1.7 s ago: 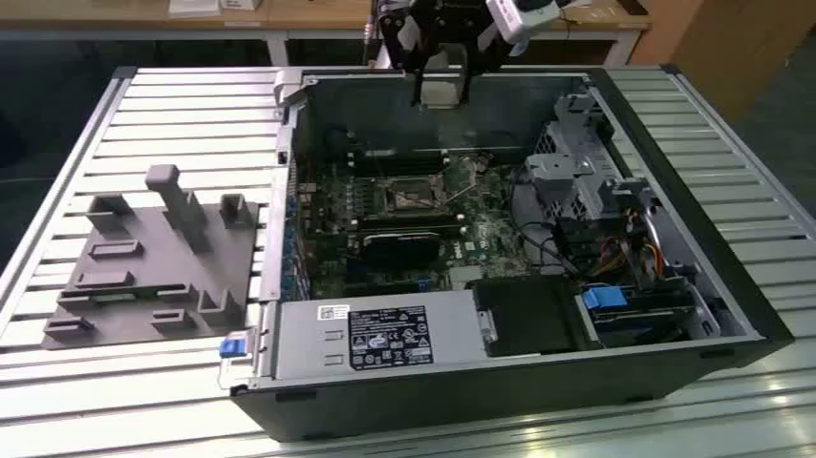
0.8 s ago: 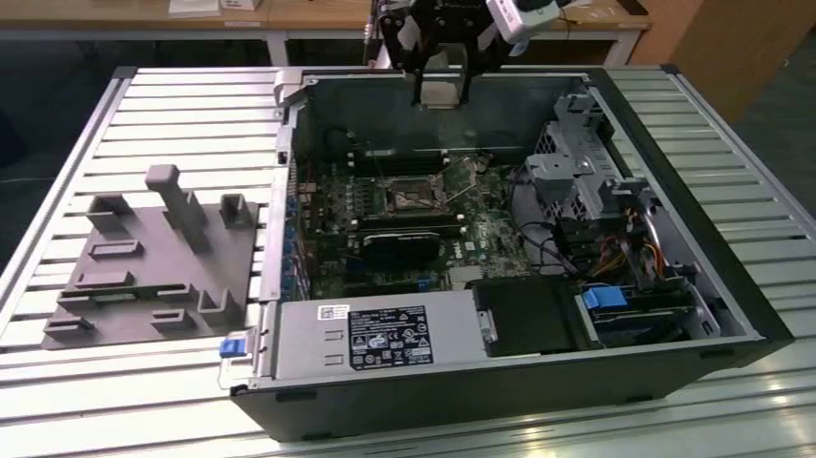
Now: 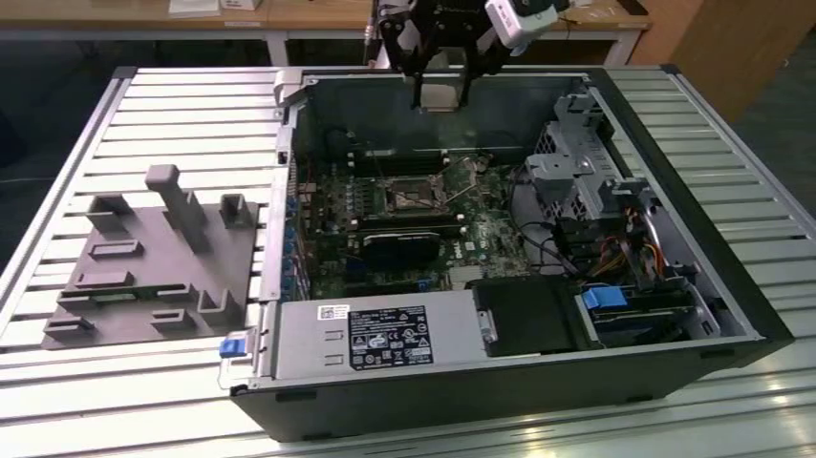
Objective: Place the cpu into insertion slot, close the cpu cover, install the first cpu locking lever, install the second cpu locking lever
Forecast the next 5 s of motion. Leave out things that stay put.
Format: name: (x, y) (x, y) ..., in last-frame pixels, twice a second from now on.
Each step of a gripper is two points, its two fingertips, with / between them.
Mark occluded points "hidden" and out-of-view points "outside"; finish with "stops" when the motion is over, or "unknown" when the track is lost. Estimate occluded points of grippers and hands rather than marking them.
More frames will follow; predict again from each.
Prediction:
cpu with gray handle: (439, 99) (437, 106) (436, 113) (435, 119) (434, 125) (434, 131) (432, 137) (431, 142) (430, 149) (427, 155) (426, 158)
gripper: (459, 102)/(420, 102) (458, 109)/(419, 109) (457, 115)/(419, 115) (455, 122)/(418, 122) (454, 128)/(417, 128) (453, 134)/(416, 134) (451, 140)/(415, 140) (449, 145)/(414, 146) (447, 151)/(412, 151) (445, 155)/(410, 155) (444, 158)/(409, 158)

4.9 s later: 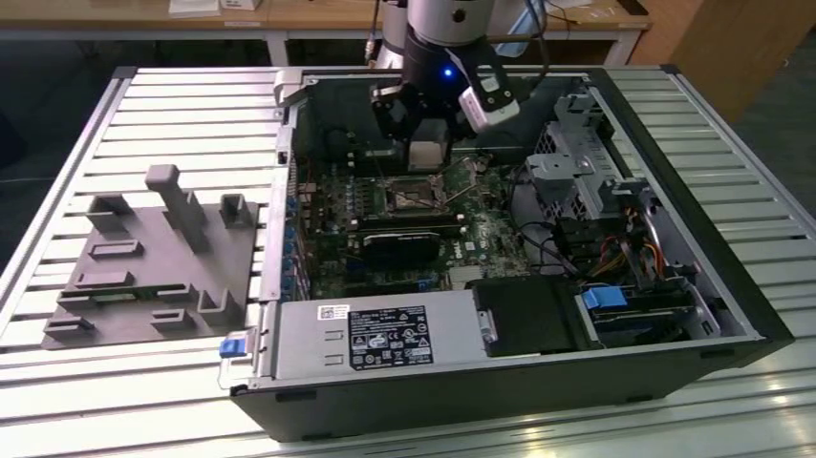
gripper: (444, 158)/(409, 158) (443, 160)/(409, 159) (444, 162)/(410, 159) (445, 163)/(411, 158) (446, 165)/(413, 158) (447, 166)/(414, 157) (448, 168)/(416, 156) (448, 169)/(417, 156) stops

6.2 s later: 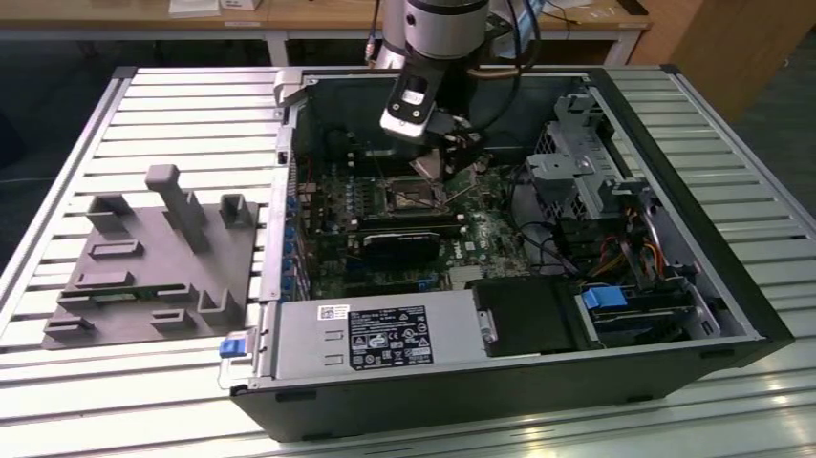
cpu with gray handle: (430, 167) (430, 168) (429, 170) (428, 171) (426, 173) (424, 174) (423, 176) (421, 177) stops
gripper: (447, 179)/(427, 158) (447, 181)/(429, 159) (446, 184)/(431, 161) (444, 187)/(432, 163) (441, 188)/(430, 164) (437, 189)/(428, 165) (435, 191)/(427, 167) (432, 191)/(425, 167) stops

